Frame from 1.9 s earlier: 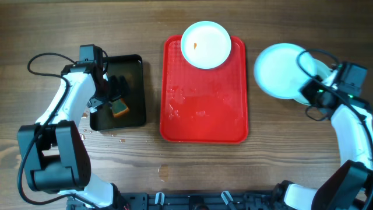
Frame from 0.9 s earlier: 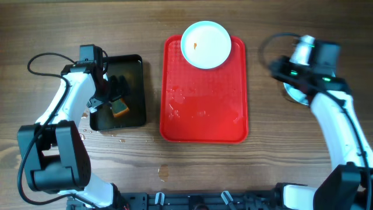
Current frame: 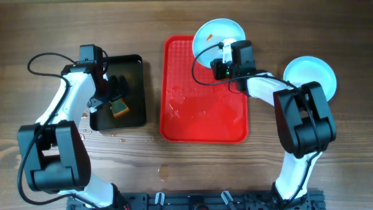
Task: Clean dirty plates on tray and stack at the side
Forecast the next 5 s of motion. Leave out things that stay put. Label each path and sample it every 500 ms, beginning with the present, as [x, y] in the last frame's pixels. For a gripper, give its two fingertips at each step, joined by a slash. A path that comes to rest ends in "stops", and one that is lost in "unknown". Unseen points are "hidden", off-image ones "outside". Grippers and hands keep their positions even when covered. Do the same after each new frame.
light blue plate: [219, 43] [210, 71] [210, 71] [210, 79] [210, 101] [205, 102] stops
green and orange sponge: [118, 104] [118, 104] [118, 104] [118, 104] [118, 104] [118, 105] [119, 104] [124, 101] [148, 94] [190, 95] [202, 103]
robot's left gripper: [104, 104]/[128, 92] [104, 104]/[128, 92] [104, 104]/[128, 92] [109, 108]/[133, 96] [110, 114]/[134, 101] [116, 108]/[120, 105] [110, 104]/[125, 98] [122, 105]/[122, 105] [144, 88]/[144, 88] [202, 93]/[202, 93] [202, 103]/[202, 103]
robot's right gripper: [212, 66]/[218, 65] [213, 97]/[219, 95] [239, 72]/[250, 75] [233, 80]/[233, 80] [233, 104]/[235, 104] [230, 101]/[233, 102] [230, 101]/[233, 102] [230, 100]/[234, 100] [231, 105]/[233, 105] stops

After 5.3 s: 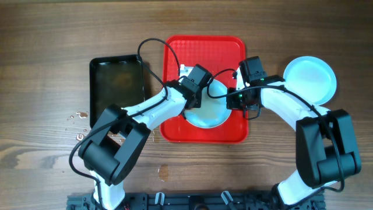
light blue plate: [207, 103] [206, 105] [211, 97] [217, 86] [222, 79] [222, 80] [249, 79] [301, 77] [310, 80] stops
green and orange sponge: [194, 99] [183, 96] [141, 93] [117, 91] [118, 92] [119, 92] [124, 94] [130, 96] stops
robot's left gripper: [186, 96]/[186, 96] [166, 89]/[166, 89] [127, 83]/[127, 83] [118, 91]/[118, 90] [118, 90]/[119, 90] [119, 90]/[120, 90] [124, 90]/[126, 89] [125, 91]/[132, 89] [119, 84]/[127, 82] [101, 100]/[131, 91] [102, 100]/[132, 90]
robot's right gripper: [230, 104]/[231, 104] [230, 106]/[230, 106] [236, 101]/[236, 101] [239, 80]/[240, 80] [240, 76]/[240, 76] [237, 78]/[237, 77] [278, 80]/[278, 80] [332, 97]/[332, 97] [306, 73]/[316, 82] [245, 89]/[270, 85] [244, 84]/[267, 88]

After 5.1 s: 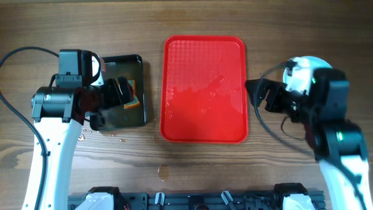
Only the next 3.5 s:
robot's left gripper: [102, 100]/[132, 90] [102, 100]/[132, 90] [102, 100]/[132, 90] [102, 100]/[132, 90] [88, 86]/[120, 79] [90, 106]/[121, 106] [101, 112]/[128, 110] [101, 112]/[128, 110]
robot's right gripper: [248, 83]/[273, 86] [255, 119]/[286, 109] [250, 114]/[280, 104] stops

